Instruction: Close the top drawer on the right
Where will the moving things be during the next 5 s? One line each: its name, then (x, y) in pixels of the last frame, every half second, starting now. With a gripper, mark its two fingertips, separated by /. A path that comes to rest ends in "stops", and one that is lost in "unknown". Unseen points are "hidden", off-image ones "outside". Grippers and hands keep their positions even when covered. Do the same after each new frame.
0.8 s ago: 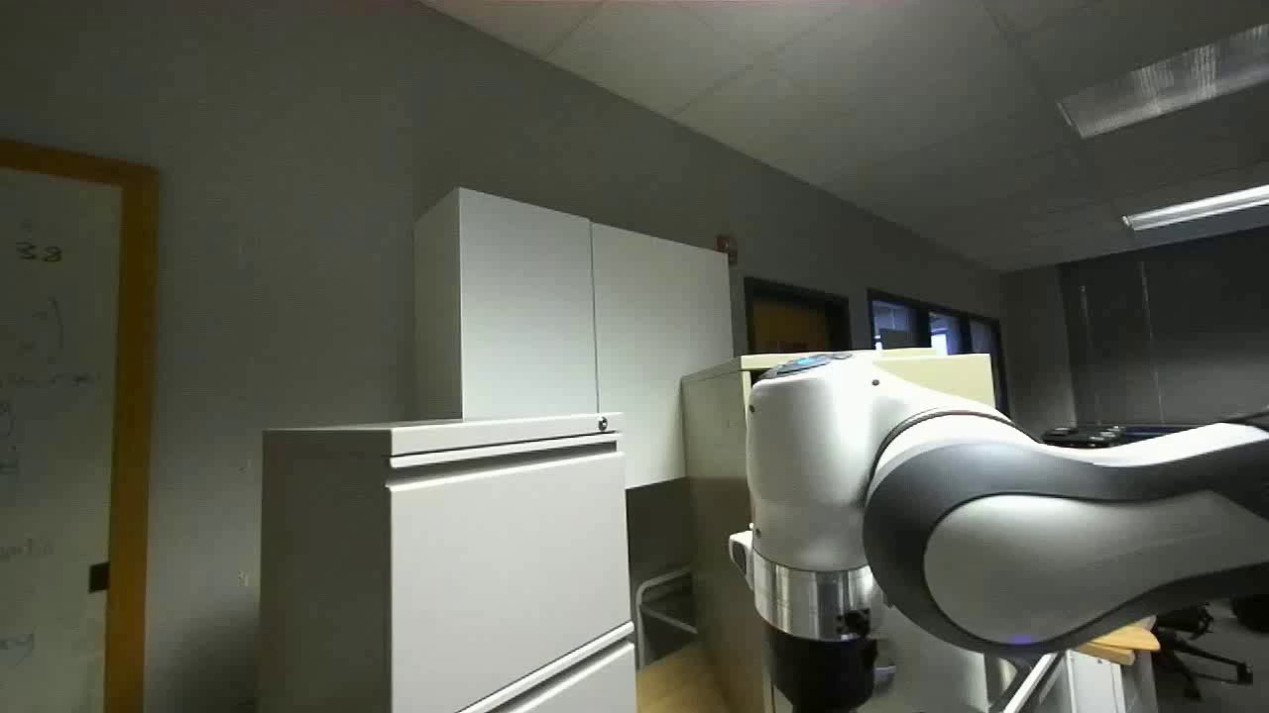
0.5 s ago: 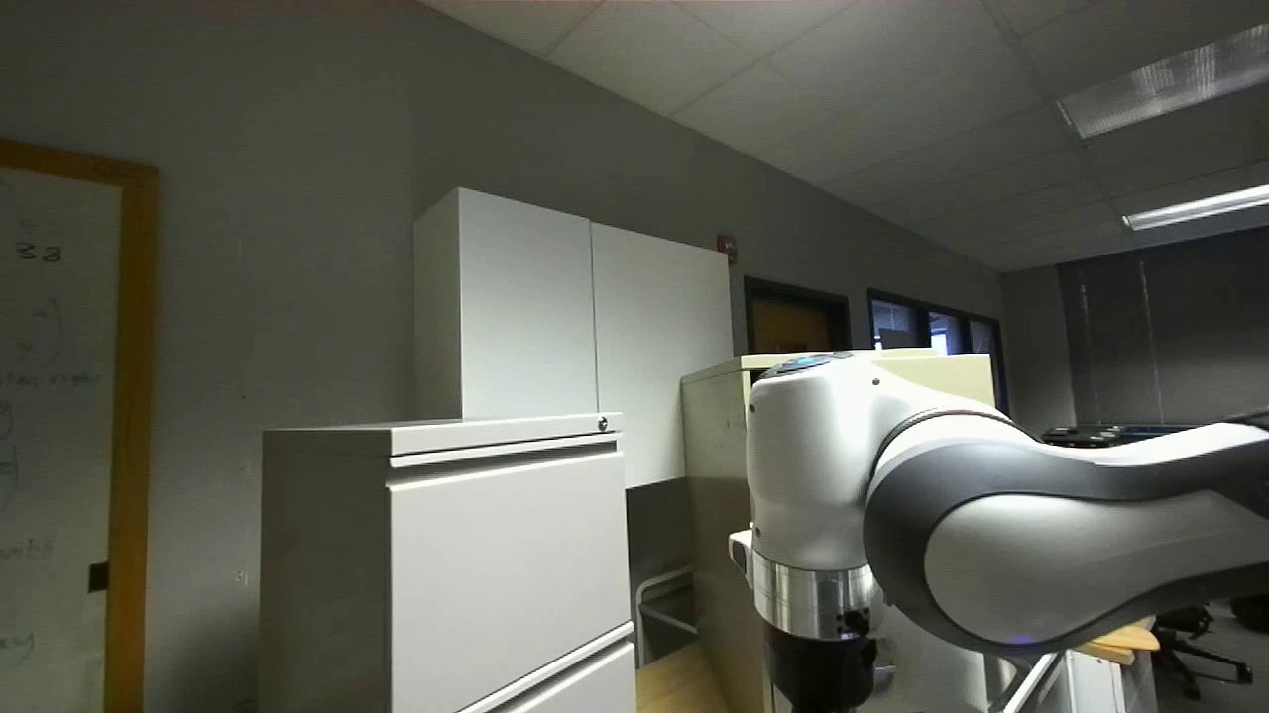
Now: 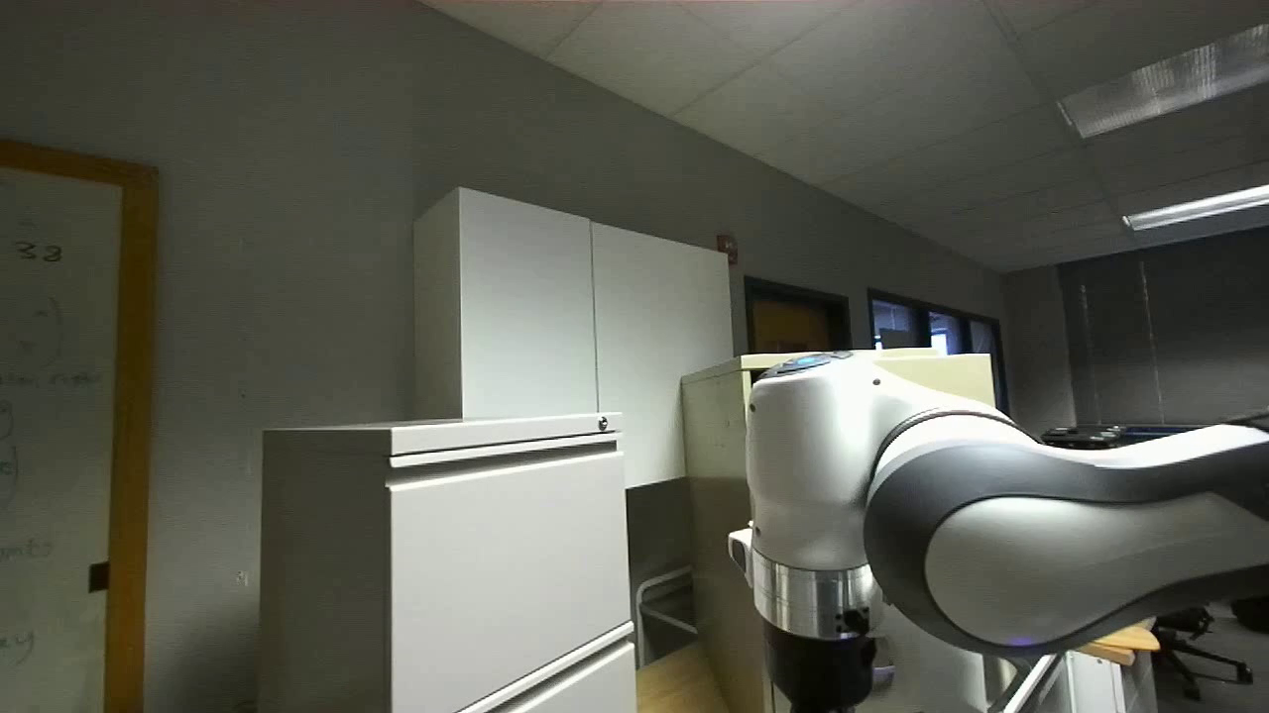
gripper: outside (798, 702)/outside (789, 622)/(783, 632) (827, 571)/(827, 572) (848, 537)/(847, 537) (862, 516)/(861, 516) (844, 499)/(843, 499) (816, 494)/(816, 494) (811, 492)/(810, 492) (804, 488)/(803, 488) (795, 484)/(794, 484)

